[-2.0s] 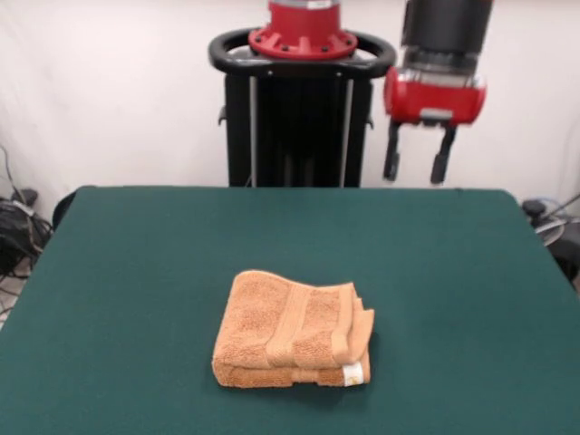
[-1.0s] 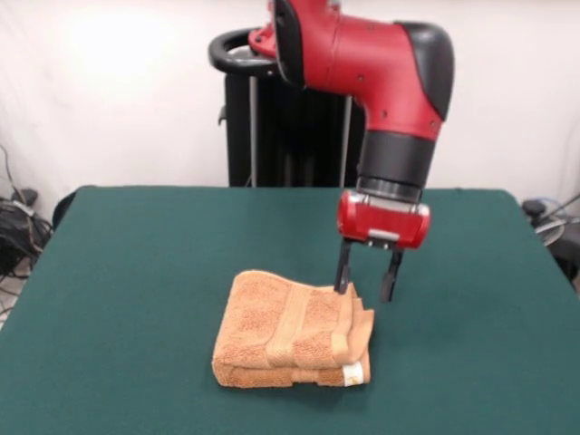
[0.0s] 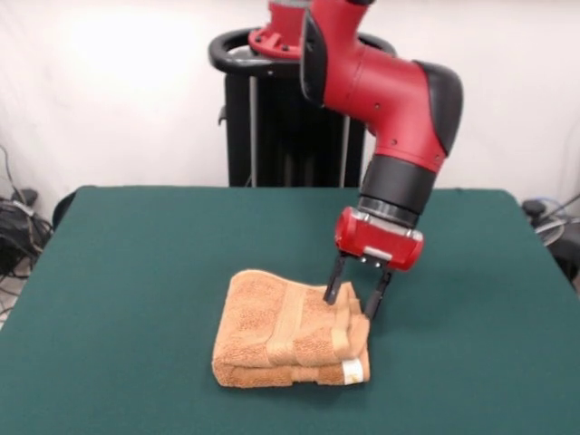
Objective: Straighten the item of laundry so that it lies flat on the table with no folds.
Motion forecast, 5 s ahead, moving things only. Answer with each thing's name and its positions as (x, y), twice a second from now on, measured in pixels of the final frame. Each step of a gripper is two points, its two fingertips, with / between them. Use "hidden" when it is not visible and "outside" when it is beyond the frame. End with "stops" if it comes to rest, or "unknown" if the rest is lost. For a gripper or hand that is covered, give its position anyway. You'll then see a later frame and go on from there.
red gripper with black fingers: (328, 304)/(368, 317) (308, 293)/(348, 307) (294, 299)/(334, 313) (291, 310)/(330, 320) (314, 319)/(328, 322) (326, 310)/(340, 314) (349, 285)/(362, 289) (308, 281)/(346, 293) (302, 293)/(345, 303) (304, 308)/(345, 318) (309, 308)/(348, 318)

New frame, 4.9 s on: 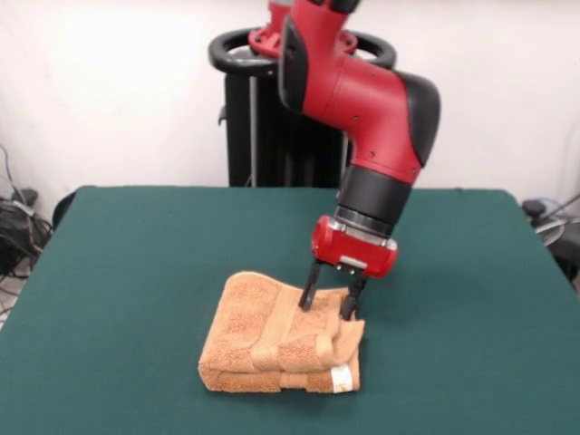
red gripper with black fingers: (304, 310)/(345, 319) (330, 298)/(358, 315) (330, 300)/(342, 306) (285, 291)/(323, 308) (278, 297)/(317, 312) (278, 299)/(317, 313) (277, 277)/(311, 301) (264, 267)/(297, 289) (271, 279)/(311, 296) (324, 282)/(364, 297) (355, 285)/(392, 299)

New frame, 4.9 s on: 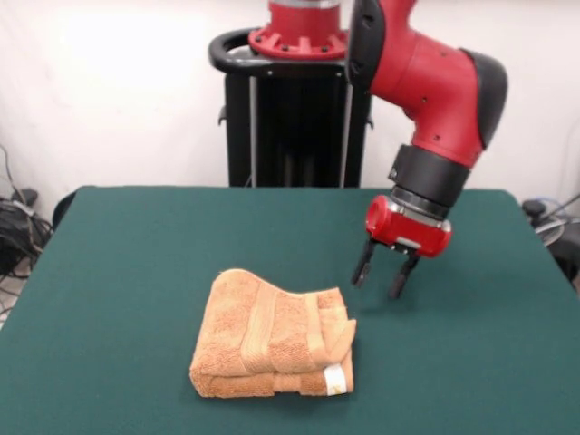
red gripper with black fingers: (355, 285)/(393, 297) (356, 283)/(386, 305) (337, 277)/(365, 303) (314, 273)/(341, 300) (280, 278)/(310, 303) (261, 288)/(295, 308) (260, 296)/(294, 311) (270, 305)/(293, 312) (281, 310)/(294, 314) (275, 310)/(294, 315) (275, 313)/(294, 316)

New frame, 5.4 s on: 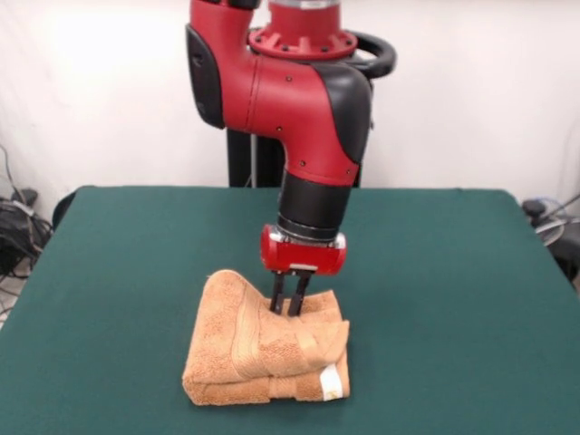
red gripper with black fingers: (275, 314)/(294, 316) (278, 313)/(297, 316) (284, 312)/(304, 315) (312, 308)/(343, 310) (349, 296)/(393, 296) (350, 292)/(393, 292) (351, 311)/(391, 310) (348, 316)/(388, 316) (331, 302)/(375, 307) (290, 295)/(337, 303) (240, 318)/(289, 325)

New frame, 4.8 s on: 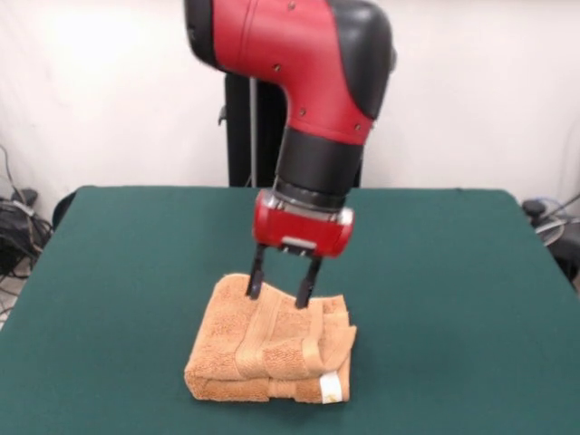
orange towel: (267, 342) (266, 343) (266, 345) (267, 345) (270, 339) (313, 310) (365, 250) (364, 195) (295, 151) (183, 150) (194, 198)
red gripper with black fingers: (252, 298)/(301, 308) (223, 347)/(270, 351) (237, 354)/(261, 357) (241, 355)/(260, 357) (245, 336)/(264, 340) (306, 271)/(324, 274) (381, 183)/(397, 186) (372, 110)/(388, 114) (286, 60)/(302, 65) (169, 56)/(185, 64) (173, 121)/(189, 128)

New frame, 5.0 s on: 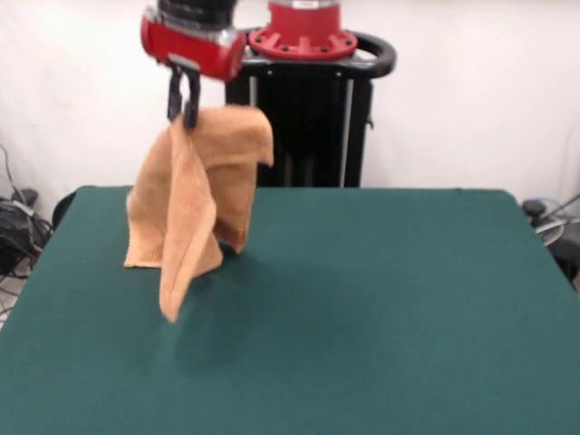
orange towel: (194, 198) (214, 237) (233, 249) (268, 260) (301, 271) (298, 274) (265, 277) (236, 278) (231, 278) stops
red gripper with black fingers: (173, 121)/(189, 128) (221, 187)/(237, 193) (279, 212)/(296, 216) (343, 243)/(359, 245) (380, 273)/(395, 276) (376, 278)/(389, 283) (340, 278)/(367, 287) (298, 244)/(336, 256) (280, 202)/(319, 213) (268, 202)/(311, 213) (255, 260)/(303, 272)

